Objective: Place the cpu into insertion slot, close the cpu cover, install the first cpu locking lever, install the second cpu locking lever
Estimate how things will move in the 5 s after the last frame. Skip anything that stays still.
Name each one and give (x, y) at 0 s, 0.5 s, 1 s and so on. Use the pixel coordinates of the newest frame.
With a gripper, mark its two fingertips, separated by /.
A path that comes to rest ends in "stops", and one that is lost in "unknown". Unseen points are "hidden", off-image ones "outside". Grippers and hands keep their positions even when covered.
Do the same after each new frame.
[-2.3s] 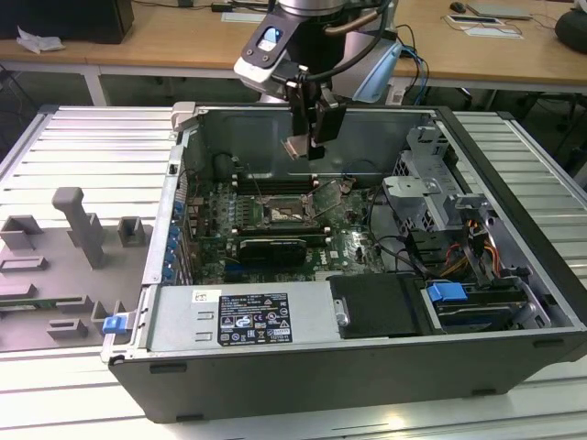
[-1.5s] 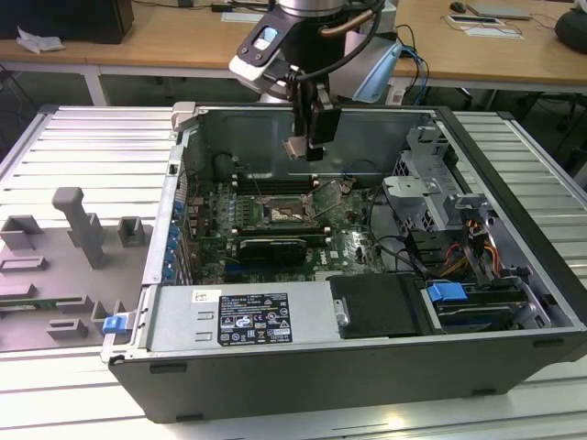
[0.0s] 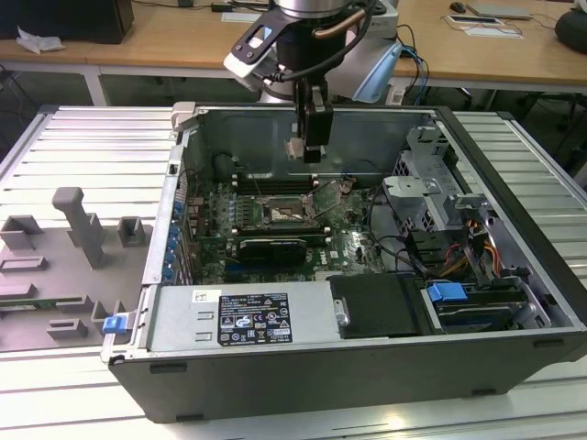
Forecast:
silver CPU chip: (305, 148) (305, 149) (305, 151) (305, 154) (305, 157) (305, 161) (304, 164) (304, 167) (303, 170) stops
gripper: (311, 164)/(306, 144) (311, 165)/(306, 144) (310, 167)/(307, 147) (309, 170)/(307, 149) (309, 174)/(306, 154) (309, 176)/(306, 155) (308, 178)/(306, 157) (308, 182)/(306, 161) (308, 184)/(305, 163) (307, 187)/(305, 166) (307, 189)/(304, 168)

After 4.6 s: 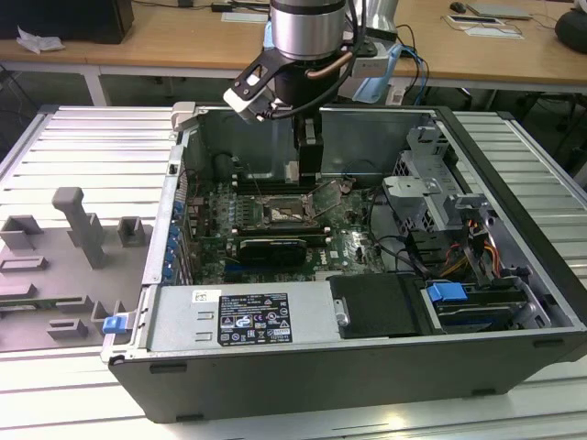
silver CPU chip: (303, 173) (302, 174) (302, 175) (302, 177) (302, 178) (302, 180) (301, 184) (300, 186) stops
gripper: (307, 188)/(304, 167) (307, 189)/(304, 168) (307, 190)/(304, 170) (307, 191)/(304, 171) (306, 193)/(304, 172) (306, 194)/(304, 173) (305, 199)/(303, 178) (305, 202)/(302, 182) stops

